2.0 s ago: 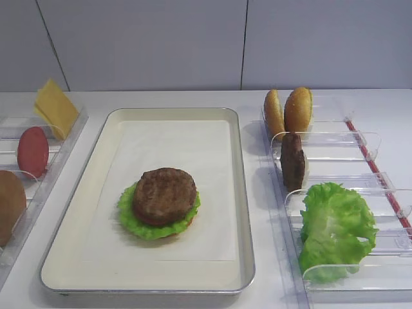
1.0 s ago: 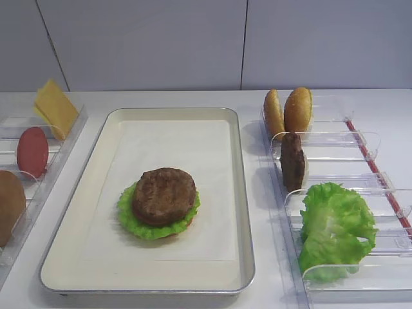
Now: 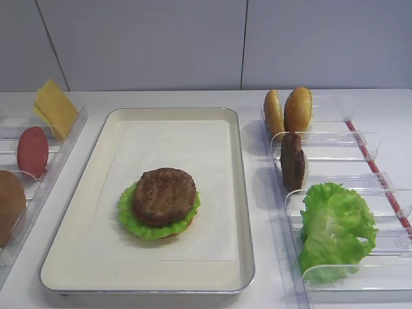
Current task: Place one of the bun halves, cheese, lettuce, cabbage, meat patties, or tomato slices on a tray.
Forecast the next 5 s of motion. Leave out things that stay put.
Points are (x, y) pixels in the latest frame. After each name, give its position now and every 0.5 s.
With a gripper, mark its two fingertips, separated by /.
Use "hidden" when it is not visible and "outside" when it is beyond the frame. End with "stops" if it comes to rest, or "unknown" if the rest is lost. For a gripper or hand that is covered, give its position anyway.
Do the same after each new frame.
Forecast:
square yellow cheese slice: (57, 109) (57, 109) (57, 109) (57, 109) (57, 109) (56, 109) (56, 109) (50, 100) (37, 78) (48, 77) (88, 108)
robot's left gripper: outside outside (6, 66)/(34, 67) (36, 79)/(60, 80) (38, 85)/(60, 86) (41, 92)/(62, 94) (49, 94)/(55, 95) (46, 86)/(47, 86) (28, 67)/(29, 67) (23, 19)/(24, 19) (60, 101)/(60, 100)

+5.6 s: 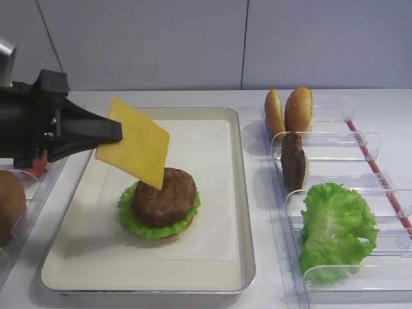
square yellow cheese slice: (134, 143) (146, 157) (158, 170) (169, 184) (169, 185) (169, 186) (168, 186) (165, 186) (163, 189) stops
robot's left gripper: (120, 133)/(120, 133) (161, 161)/(161, 160) (157, 170)/(157, 170) (152, 179)/(153, 179) (152, 181)/(152, 181) (151, 184)/(152, 184) (151, 180)/(152, 180) (145, 185)/(146, 184) (142, 188)/(148, 183) (143, 184)/(152, 176) (132, 189)/(143, 182)

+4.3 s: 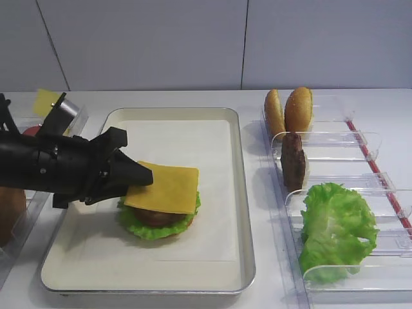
robot's left gripper: (143, 187)/(152, 178) (138, 187)/(148, 179) (120, 189)/(133, 183) (73, 151)/(88, 149) (22, 131)/(40, 132) outside outside outside stops

